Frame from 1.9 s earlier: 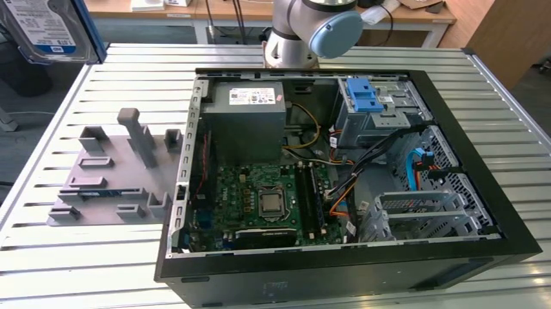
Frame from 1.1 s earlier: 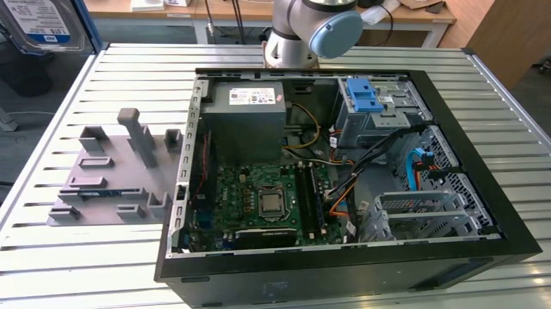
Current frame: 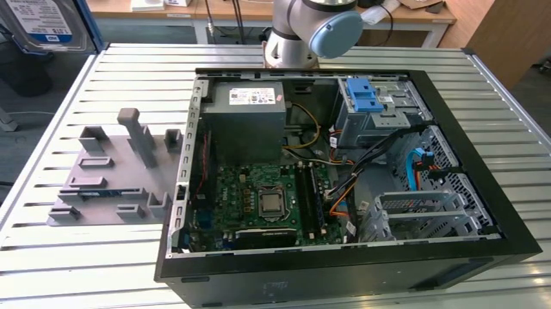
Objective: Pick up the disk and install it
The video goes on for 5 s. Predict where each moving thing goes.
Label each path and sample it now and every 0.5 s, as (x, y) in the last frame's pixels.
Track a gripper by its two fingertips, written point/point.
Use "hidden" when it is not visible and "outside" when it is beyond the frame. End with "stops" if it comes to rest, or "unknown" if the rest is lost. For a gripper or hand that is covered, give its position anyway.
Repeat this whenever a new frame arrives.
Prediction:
hard disk in blue caddy: (47, 18) (51, 18) (55, 19) (59, 20) (63, 20) (68, 21) (74, 22) (80, 22) (86, 23) (93, 24) (100, 25)

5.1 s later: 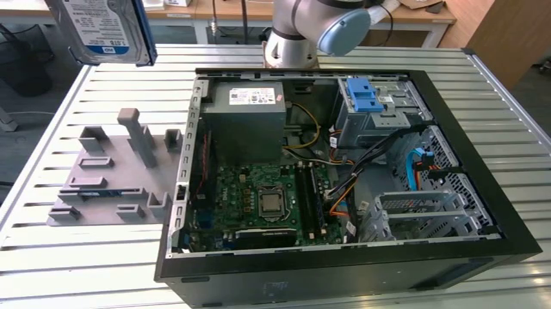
hard disk in blue caddy: (102, 25) (106, 25) (110, 25) (115, 25) (119, 26) (124, 26) (130, 27) (134, 27) (139, 27) (144, 27) (147, 27)

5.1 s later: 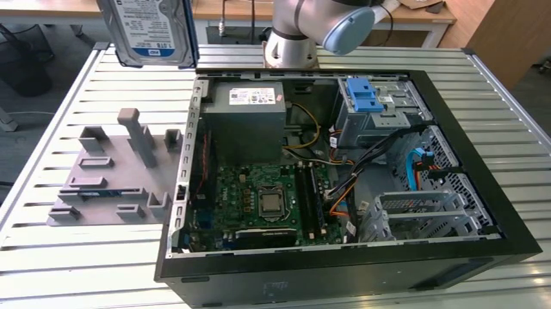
hard disk in blue caddy: (148, 27) (151, 27) (154, 27) (158, 27) (161, 27) (165, 27) (173, 27) (183, 28) (192, 29) (201, 30) (208, 31)

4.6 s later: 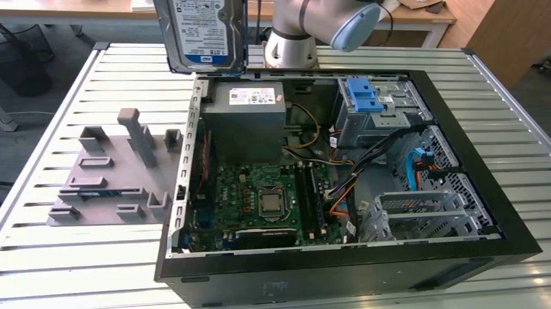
hard disk in blue caddy: (202, 30) (210, 31) (217, 32) (224, 33) (230, 34) (237, 35) (242, 36) (245, 36) (248, 36) (259, 38) (270, 39)
gripper: outside outside outside outside outside outside/(211, 1) outside/(212, 4) outside/(214, 2) outside/(218, 6) outside/(230, 8) outside/(243, 9)

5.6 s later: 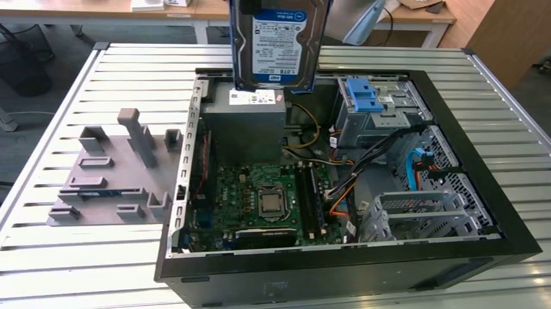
hard disk in blue caddy: (279, 42) (285, 44) (291, 45) (296, 47) (302, 49) (303, 49) (303, 49) (303, 49) (304, 49) (305, 51) (306, 54)
gripper: (252, 2)/(252, 14) (258, 6)/(258, 18) (266, 8)/(266, 20) (270, 11)/(271, 24) (273, 15)/(274, 28) (274, 15)/(275, 28) (275, 15)/(275, 28) (275, 15)/(275, 28) (275, 15)/(275, 28) (275, 16)/(275, 30) (275, 19)/(276, 33)

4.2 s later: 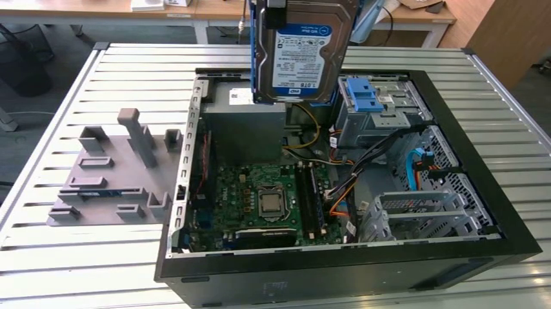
hard disk in blue caddy: (304, 49) (305, 52) (306, 55) (307, 58) (308, 61) (313, 63) (320, 65) (326, 67) (330, 68) stops
gripper: (275, 15)/(275, 29) (275, 17)/(276, 31) (276, 21)/(276, 35) (276, 25)/(277, 39) (277, 30)/(278, 44) (278, 34)/(279, 49) (284, 35)/(285, 50) (295, 36)/(297, 52) (300, 39)/(302, 54) stops

